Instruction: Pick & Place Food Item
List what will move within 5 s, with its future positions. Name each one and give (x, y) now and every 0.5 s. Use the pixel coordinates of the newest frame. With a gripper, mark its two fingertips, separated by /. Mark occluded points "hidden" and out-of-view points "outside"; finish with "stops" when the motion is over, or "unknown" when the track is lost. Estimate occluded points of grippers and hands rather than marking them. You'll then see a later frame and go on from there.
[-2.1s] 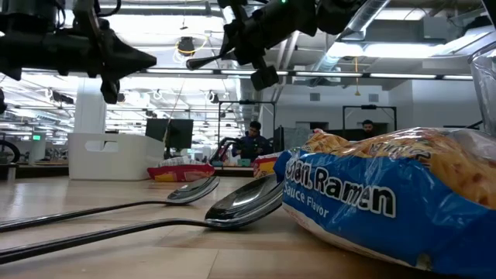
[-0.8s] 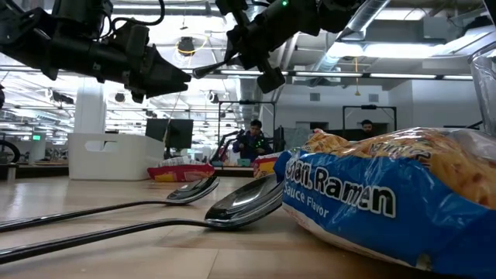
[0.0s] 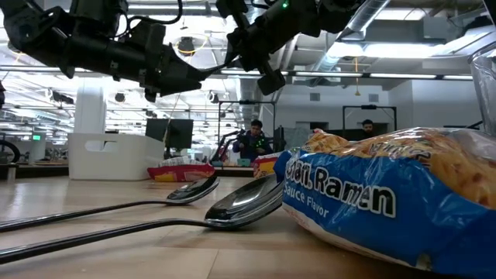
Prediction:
metal spoon: (222, 66) (222, 66) (222, 66) (222, 66) (222, 66) (222, 66) (215, 60) (188, 79) (164, 117) (164, 117) (158, 89)
robot's left gripper: (201, 84)/(205, 77) (200, 80)/(203, 74) (201, 79)/(203, 75) (201, 78)/(202, 77) (201, 78)/(201, 78) (200, 78)/(201, 77) (189, 73)/(189, 73) (161, 86)/(161, 86) (137, 116)/(137, 116) (137, 112)/(137, 112) (130, 82)/(130, 81)
robot's right gripper: (228, 64)/(228, 65) (227, 65)/(227, 66) (227, 64)/(227, 65) (226, 63)/(227, 65) (226, 63)/(227, 66) (220, 58)/(226, 70) (217, 53)/(224, 69) (218, 40)/(226, 55) (251, 5)/(257, 14) (268, 21)/(276, 28) (269, 27)/(277, 34)

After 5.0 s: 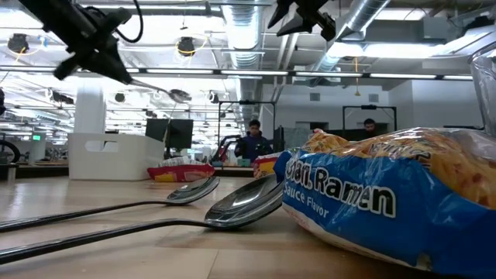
metal spoon: (158, 89) (128, 98) (113, 126) (111, 147) (112, 151) hidden hidden hidden hidden hidden hidden
robot's left gripper: (130, 82)/(130, 81) (96, 84)/(97, 84) (89, 113)/(90, 113) (88, 134)/(89, 134) (92, 143)/(93, 143) (90, 143)/(94, 143) (85, 145)/(94, 145) (100, 126)/(108, 125) (156, 49)/(158, 44) (173, 3)/(173, 3) outside
robot's right gripper: (269, 27)/(277, 34) (269, 27)/(277, 34) (268, 28)/(276, 34) (268, 29)/(275, 36) (267, 29)/(275, 36) (267, 29)/(275, 36) (267, 29)/(275, 36) (267, 29)/(275, 36) (268, 30)/(276, 37) (266, 39)/(274, 46) (294, 73)/(302, 79)

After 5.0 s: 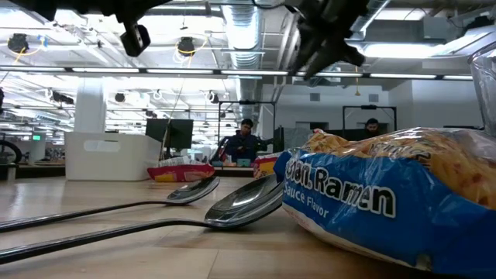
teal plastic spoon: hidden hidden hidden hidden hidden hidden hidden hidden hidden (273, 34) (252, 34)
robot's left gripper: outside outside outside outside outside outside outside outside outside (177, 8)/(177, 7) (186, 48)/(186, 47)
robot's right gripper: (294, 73)/(302, 79) (316, 109)/(325, 113) (330, 163)/(336, 163) (320, 170)/(327, 170) (322, 182)/(328, 182) (324, 196)/(329, 194) (326, 196)/(327, 196) (324, 190)/(324, 190) (301, 121)/(302, 122) (272, 29)/(273, 30) (248, 34)/(249, 35)

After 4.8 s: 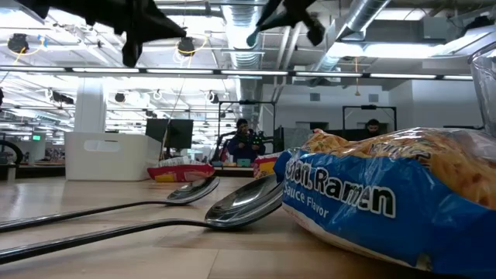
teal plastic spoon: (259, 29) (243, 41) (233, 49) (231, 50) (231, 50) (231, 52) (230, 52) (229, 53) (229, 53) (230, 51) (231, 47)
robot's left gripper: (185, 34)/(185, 34) (190, 68)/(191, 68) (199, 60)/(200, 59) (208, 61)/(210, 54) (219, 69)/(222, 60) (215, 80)/(220, 69) (217, 77)/(222, 64) (222, 82)/(228, 69) (223, 80)/(227, 71) (224, 77)/(225, 74) (225, 76)/(225, 75)
robot's right gripper: (258, 25)/(260, 27) (235, 43)/(236, 45) (231, 49)/(232, 50) (229, 48)/(231, 50) (229, 48)/(231, 49) (230, 50)/(231, 51) (230, 52)/(231, 53) (229, 53)/(230, 54) (228, 52)/(230, 54) (227, 52)/(229, 54) (228, 53)/(234, 59)

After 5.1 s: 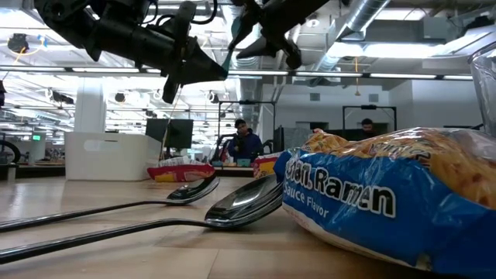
teal plastic spoon: (232, 47) (225, 33) (195, 27) (177, 47) (150, 97) (136, 121) (126, 135) hidden hidden hidden hidden
robot's left gripper: (225, 75)/(225, 74) (218, 60)/(218, 59) (186, 56)/(187, 55) (159, 75)/(159, 74) (122, 116)/(123, 116) (105, 134)/(106, 133) (97, 147)/(99, 147) (85, 151)/(87, 151) (86, 151)/(88, 151) (87, 151)/(93, 150) (101, 148)/(108, 146)
robot's right gripper: (229, 50)/(236, 57) (236, 33)/(245, 43) (242, 23)/(250, 32) stops

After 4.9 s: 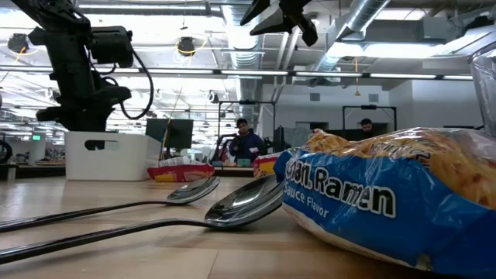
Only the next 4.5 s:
robot's left gripper: (95, 149)/(102, 148) (127, 131)/(134, 127) (166, 47)/(166, 39) (166, 13)/(164, 3) stops
robot's right gripper: (242, 24)/(249, 33) (242, 24)/(250, 33) (243, 26)/(250, 34) (250, 42)/(258, 49) (268, 66)/(276, 75) (347, 65)/(354, 79) (333, 50)/(336, 66) (330, 92)/(332, 103) (356, 111)/(355, 128) (370, 117)/(368, 135)

